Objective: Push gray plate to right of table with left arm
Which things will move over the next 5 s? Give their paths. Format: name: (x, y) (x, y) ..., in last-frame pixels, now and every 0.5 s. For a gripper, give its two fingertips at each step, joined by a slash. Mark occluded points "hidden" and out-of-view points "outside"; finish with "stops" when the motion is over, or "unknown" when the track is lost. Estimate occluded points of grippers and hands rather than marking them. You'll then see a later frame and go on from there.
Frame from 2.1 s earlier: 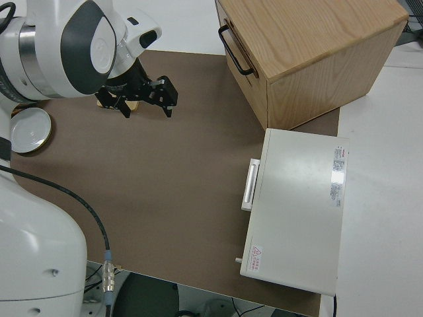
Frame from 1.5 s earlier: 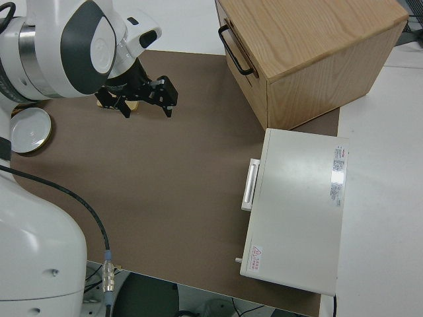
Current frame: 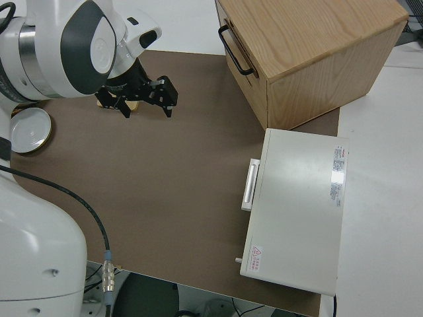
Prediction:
gray plate: (29, 130) (29, 130) (29, 130) (29, 130) (29, 130) (29, 130) (28, 135) (27, 140) (32, 143) (45, 144) (57, 147)
left gripper: outside outside outside outside outside (14, 145)/(12, 148) (11, 146)/(10, 150) (9, 148)/(8, 151) (13, 149)/(12, 152) (27, 150)/(25, 153) (39, 155)/(38, 157)

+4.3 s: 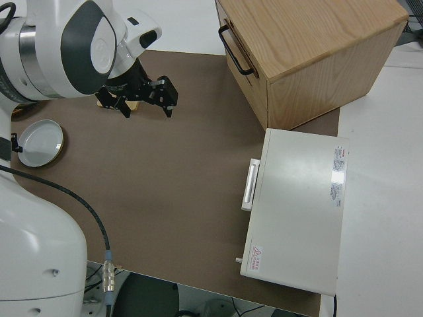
gray plate: (40, 143) (53, 146) (66, 150) (80, 154) (95, 156) (109, 158) (121, 159) (136, 160) (148, 164) (159, 168) (161, 169)
left gripper: (22, 149)/(21, 152) (35, 153)/(33, 156) (48, 158)/(47, 160) (62, 162)/(60, 165) (76, 165)/(75, 168) (89, 168)/(88, 171) (101, 170)/(100, 173) (117, 173)/(115, 175) (128, 176)/(126, 179) (139, 180)/(137, 183) (143, 178)/(135, 184)

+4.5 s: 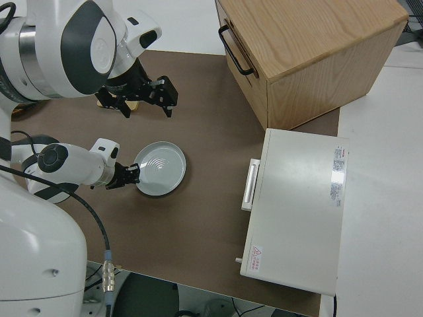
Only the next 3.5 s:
left gripper: (139, 180)/(137, 183) (143, 178)/(135, 184) (148, 175)/(133, 185) (116, 154)/(95, 164) (78, 129)/(52, 139) outside outside outside

